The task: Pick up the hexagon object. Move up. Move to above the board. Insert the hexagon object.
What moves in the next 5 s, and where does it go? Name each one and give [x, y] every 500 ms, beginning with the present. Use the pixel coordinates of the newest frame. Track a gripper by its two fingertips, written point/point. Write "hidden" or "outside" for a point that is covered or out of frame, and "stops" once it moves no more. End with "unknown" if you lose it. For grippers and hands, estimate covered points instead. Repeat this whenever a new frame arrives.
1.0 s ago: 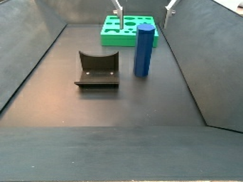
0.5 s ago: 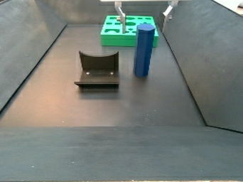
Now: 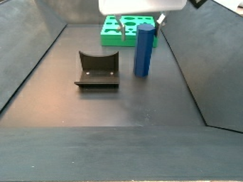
blue hexagonal peg: [144, 50] [139, 50] [138, 49] [139, 42] [138, 22] [137, 5] [138, 0] [142, 0] [147, 0] [148, 2] [149, 4]
gripper: [125, 40]/[154, 37] [132, 42]/[145, 41] [133, 43]/[145, 41] [132, 36]/[144, 34] [131, 13]/[145, 13] outside outside outside outside outside outside

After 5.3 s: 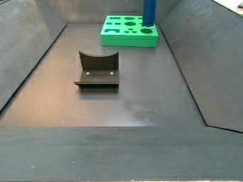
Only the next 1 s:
blue hexagonal peg: [150, 5] [149, 9] [147, 13]
gripper: outside outside [143, 3]/[153, 3]

